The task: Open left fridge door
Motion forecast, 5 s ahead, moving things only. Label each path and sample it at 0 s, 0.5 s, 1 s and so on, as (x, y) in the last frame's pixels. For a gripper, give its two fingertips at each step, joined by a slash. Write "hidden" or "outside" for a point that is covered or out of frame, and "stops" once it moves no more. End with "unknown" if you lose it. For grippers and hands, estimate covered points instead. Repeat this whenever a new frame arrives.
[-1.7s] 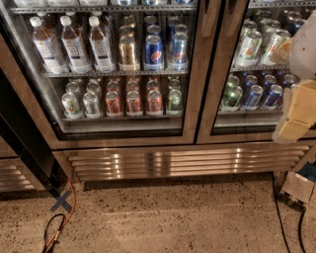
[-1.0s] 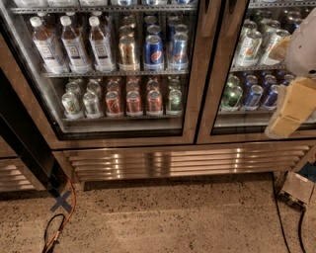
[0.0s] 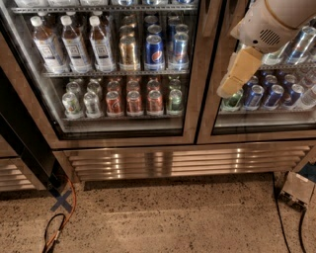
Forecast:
robot gripper with yellow fingers: (222, 94)/(232, 34) (217, 75)/(234, 15) (211, 66)/(231, 8) (205, 62)/(224, 6) (201, 59)/(221, 4) (199, 57)/(219, 3) (198, 59)/(218, 5) (198, 61)/(217, 8) (198, 61)/(218, 8) (196, 64)/(219, 12) (193, 74)/(219, 25)

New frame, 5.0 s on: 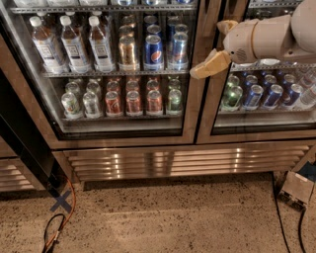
robot gripper with yellow fingers: (193, 74)/(219, 25) (192, 68)/(220, 20) (191, 63)/(221, 15) (191, 61)/(221, 12) (192, 59)/(220, 10) (192, 58)/(221, 9) (192, 57)/(222, 7) (191, 55)/(221, 6) (190, 46)/(220, 0) (191, 37)/(222, 0) (190, 40)/(220, 0)

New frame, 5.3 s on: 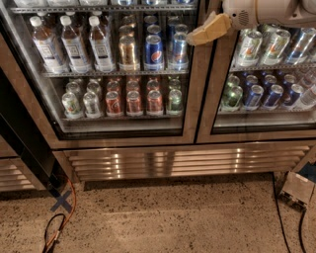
robot gripper with yellow fingers: (189, 39)/(219, 0) (189, 28)/(213, 0) (192, 20)/(209, 1) (197, 13)/(205, 3) (200, 9)/(205, 3) (202, 8)/(206, 1) (203, 6)/(207, 0) stops

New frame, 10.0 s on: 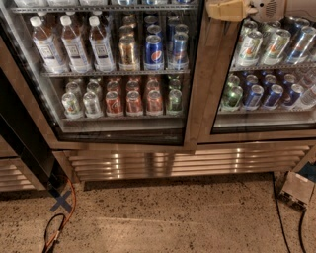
steel-framed glass fridge door: (112, 73) (113, 74) (113, 75) (115, 79) (118, 89) (117, 92) (117, 94) (117, 94) (117, 94) (116, 95) (114, 98)
robot gripper with yellow fingers: (208, 9)/(212, 3) (213, 13)/(215, 9) (225, 7)/(227, 5) (237, 6)/(238, 5) (241, 26)/(243, 20) (238, 27)/(240, 22) (229, 33)/(231, 27) (222, 37)/(224, 31) (232, 33)/(234, 28) (246, 29)/(248, 23) (255, 25)/(257, 19)

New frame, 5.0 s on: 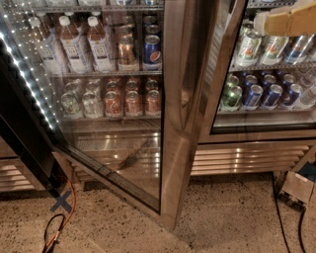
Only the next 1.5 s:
steel-framed glass fridge door: (114, 98) (105, 106) (79, 128) (44, 156)
robot gripper with yellow fingers: (255, 25)/(257, 19) (244, 21)/(246, 15) (235, 26)/(237, 21) (227, 37)/(228, 32)

